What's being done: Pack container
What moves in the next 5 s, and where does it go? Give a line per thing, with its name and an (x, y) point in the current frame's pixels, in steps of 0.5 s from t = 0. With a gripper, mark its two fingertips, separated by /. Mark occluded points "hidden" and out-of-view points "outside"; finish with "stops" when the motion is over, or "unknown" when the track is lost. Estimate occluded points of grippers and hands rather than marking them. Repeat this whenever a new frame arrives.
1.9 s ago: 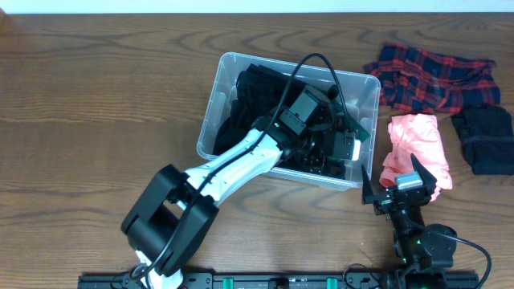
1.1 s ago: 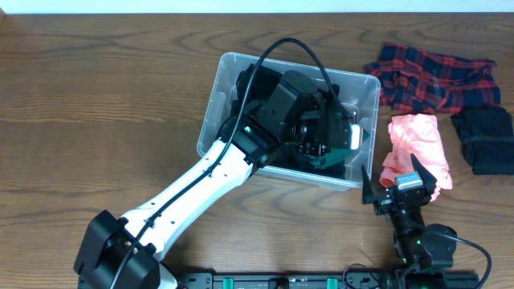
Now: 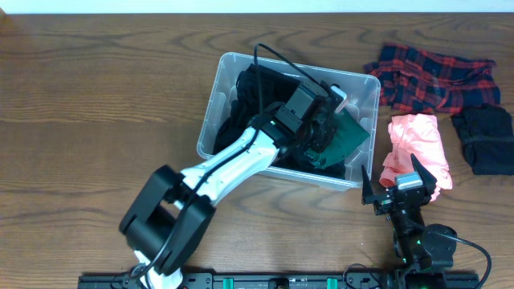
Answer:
clear plastic bin: (290, 120) (290, 120) (290, 120) (290, 120) (290, 120) (290, 119) (291, 117) (294, 111) stops
dark green garment: (333, 132) (332, 132) (332, 132) (332, 132) (332, 132) (332, 132) (332, 124) (331, 114) stops
robot's left gripper: (332, 126)/(333, 126) (339, 117)/(339, 118) (328, 106)/(328, 107) (310, 167)/(311, 168) (317, 188)/(318, 188) (320, 187)/(320, 188) (330, 181)/(330, 182) (333, 168)/(333, 168) (311, 143)/(311, 143) (153, 92)/(199, 99) (127, 93)/(175, 95)

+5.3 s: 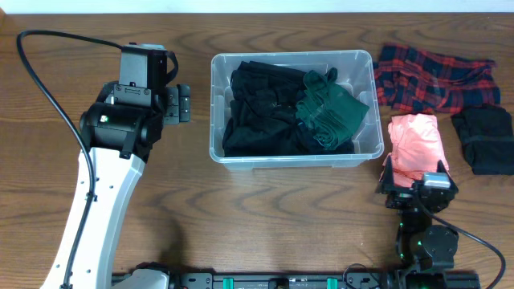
pink garment: (416, 157) (416, 157) (416, 157) (416, 157) (415, 157) (392, 127) (361, 86) (326, 54) (268, 85) (267, 96) (268, 97)
robot's right gripper: (393, 157)/(439, 162) (435, 139)/(483, 158) (447, 115)/(491, 131) (429, 131)/(469, 143) (410, 145)/(445, 154) (424, 149)/(425, 150) (441, 87)/(441, 87) (322, 45)/(322, 45) (270, 77)/(271, 77) (257, 88)/(284, 90) (259, 90)/(292, 79)

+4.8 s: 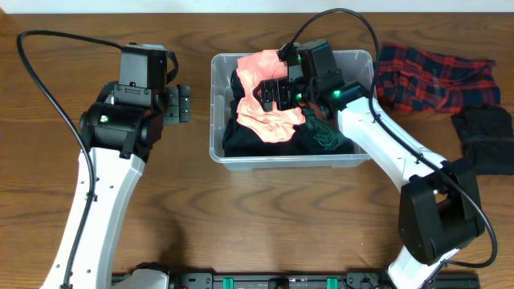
robot's right gripper: (256, 92)/(288, 84) (258, 85)/(291, 66) (255, 88)/(282, 68) (253, 107)/(276, 89) (255, 100)/(284, 79) (307, 90)/(343, 75) (310, 109)/(342, 97) (323, 89)/(363, 75) (348, 115)/(351, 114) (343, 138)/(347, 137) (343, 139)/(347, 138)

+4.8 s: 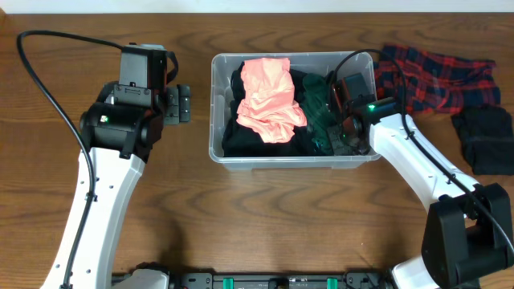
robot's right gripper: (342, 143)/(346, 141) (339, 117)/(347, 114) (344, 122)/(351, 120) (343, 130)/(351, 128) (332, 82)/(340, 80) (305, 104)/(312, 102) (326, 89)/(337, 86) (458, 97)/(497, 113) (486, 133)/outside (469, 146)/(495, 168) (475, 149)/(482, 156)

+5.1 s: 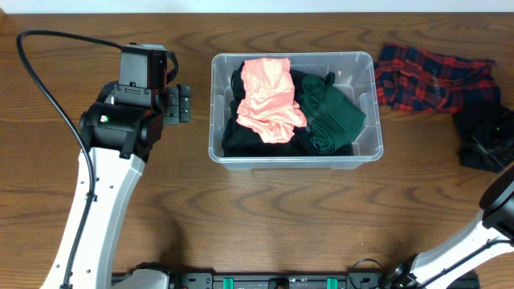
folded dark navy garment: (484, 137) (459, 63) (360, 53) (328, 69) (323, 77) (323, 80) (323, 82) (324, 85) (324, 88) stops
robot's right gripper: (471, 148)/(478, 154) (449, 90)/(456, 94) (359, 83)/(366, 81) (343, 87)/(349, 84) (330, 100)/(345, 88) (335, 88)/(365, 67) (324, 65)/(332, 61) (314, 93)/(318, 91) (316, 88)/(321, 86) (302, 74)/(307, 71) (291, 90)/(296, 87)

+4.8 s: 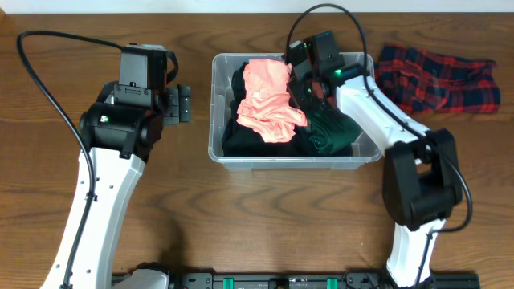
robot's right gripper: (292, 89)/(297, 86) (294, 86)/(301, 82) (330, 84)/(341, 79) (331, 100)/(342, 96) (358, 83)/(373, 83) (449, 72)/(473, 82) (494, 91)/outside (486, 84)/outside (493, 76)/outside (473, 82)/(507, 95) (463, 88)/(495, 102)

